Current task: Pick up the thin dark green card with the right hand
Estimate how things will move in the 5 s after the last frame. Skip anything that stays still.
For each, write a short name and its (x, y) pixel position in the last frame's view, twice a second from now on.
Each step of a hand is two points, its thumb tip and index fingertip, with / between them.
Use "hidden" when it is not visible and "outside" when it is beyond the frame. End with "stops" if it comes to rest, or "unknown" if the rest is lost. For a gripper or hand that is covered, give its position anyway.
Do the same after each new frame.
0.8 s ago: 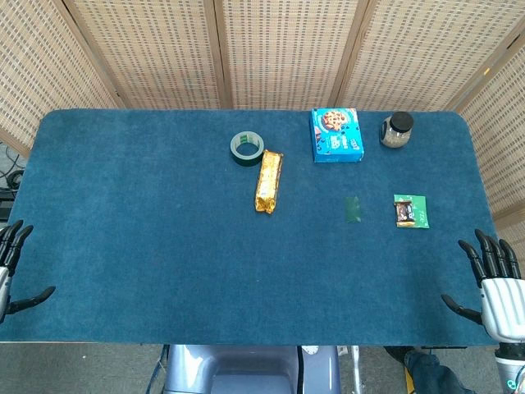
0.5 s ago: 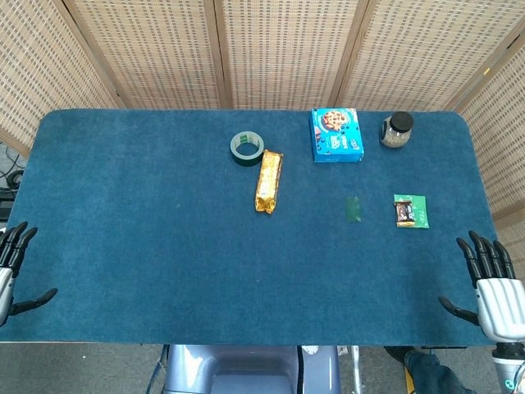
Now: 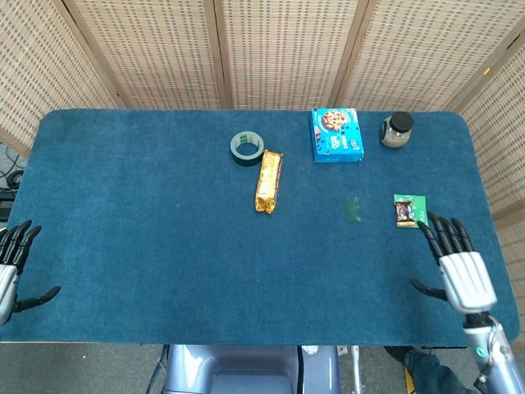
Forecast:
left robot hand: (60, 287)/(41, 227) (66, 280)/(49, 220) (69, 275)/(54, 216) (70, 275)/(55, 216) (71, 276)/(56, 216) (72, 276)/(58, 217) stops
right robot hand: (411, 281)/(418, 222) (372, 251)/(369, 207) (347, 231)/(338, 197) (346, 228)/(339, 196) (350, 225)/(345, 195) (354, 220)/(349, 193) (357, 218)/(351, 192) (357, 218)/(351, 192) (352, 224)/(345, 198) (350, 224)/(345, 201) (352, 221)/(348, 204)

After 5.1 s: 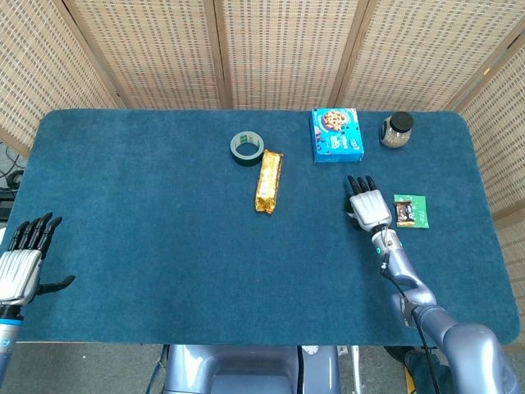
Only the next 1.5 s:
thin dark green card: (353, 209) (354, 211) (355, 194) (356, 184)
right robot hand: (353, 220)/(349, 204) (353, 218)/(348, 208) (357, 201)/(353, 190) (360, 190)/(357, 180)

